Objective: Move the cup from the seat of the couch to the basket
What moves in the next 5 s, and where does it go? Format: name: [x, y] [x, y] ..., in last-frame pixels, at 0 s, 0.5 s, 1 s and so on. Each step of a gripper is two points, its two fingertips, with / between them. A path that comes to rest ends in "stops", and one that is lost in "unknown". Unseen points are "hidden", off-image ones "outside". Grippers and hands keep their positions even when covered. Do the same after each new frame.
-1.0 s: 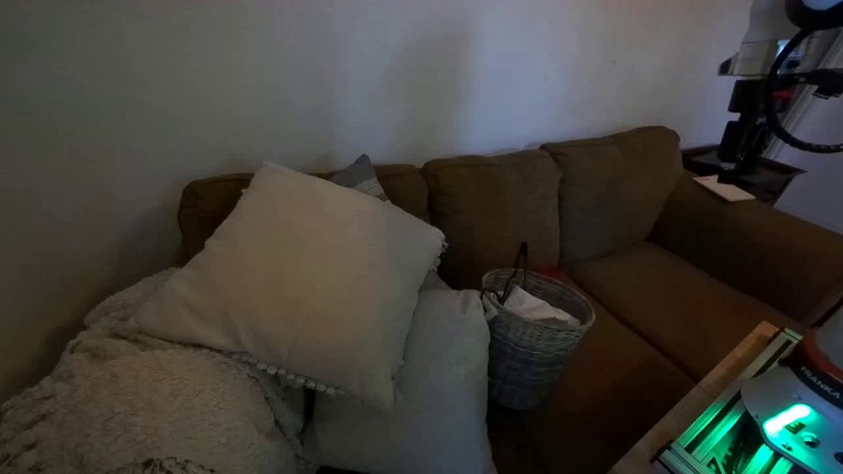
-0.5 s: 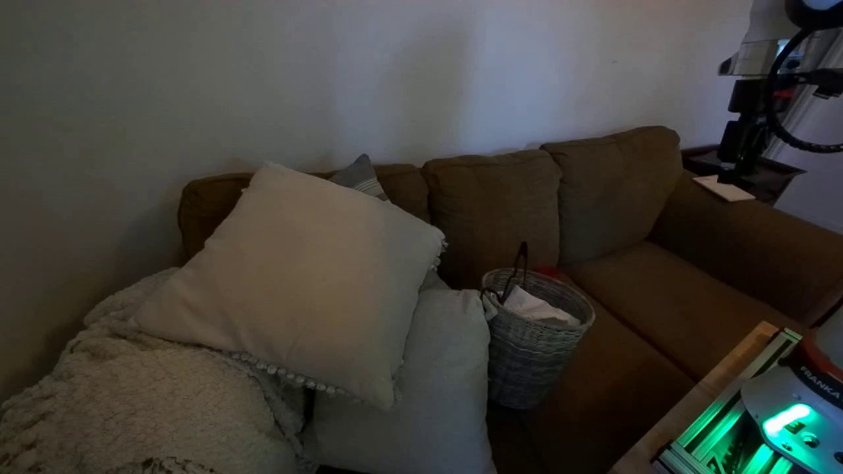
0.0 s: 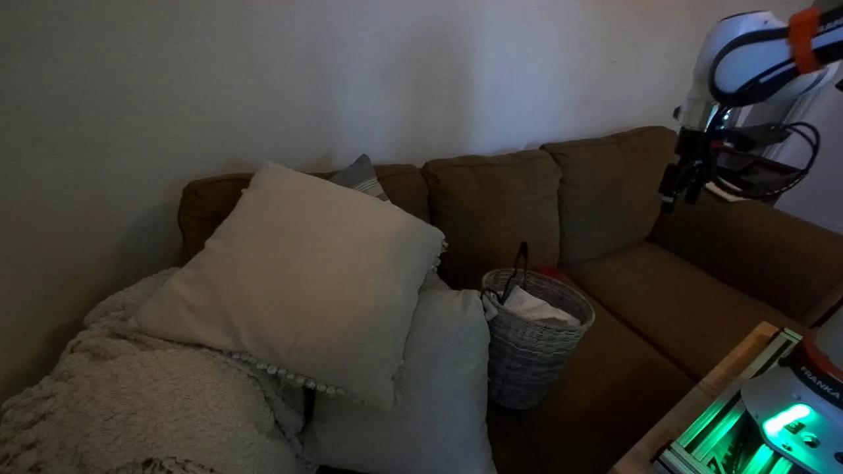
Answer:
gripper: [688, 203]/[666, 213] [641, 219]/[619, 235] [630, 222]/[609, 238] [613, 230]/[598, 246] [600, 238]/[590, 258] [589, 265]/[580, 284] [571, 267]/[561, 285] [558, 271]/[548, 288] [550, 276]/[543, 292] [548, 268]/[540, 283] [546, 268]/[540, 283]

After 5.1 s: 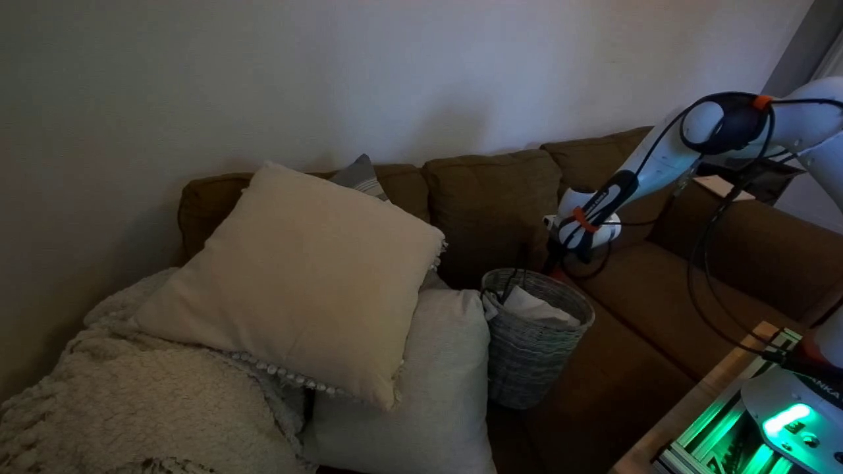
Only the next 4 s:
red cup: [556, 279] [556, 279] [556, 280] [559, 279] [569, 249] [570, 210] [556, 226] [539, 272] [531, 308]
gripper: [551, 267]/[544, 281] [551, 276]/[544, 289] [547, 288]/[542, 294] [547, 285]/[547, 286] [569, 251]/[569, 252] [569, 211]/[569, 212] [568, 219]/[568, 220] [544, 279]/[544, 280] [530, 283]/[542, 291]

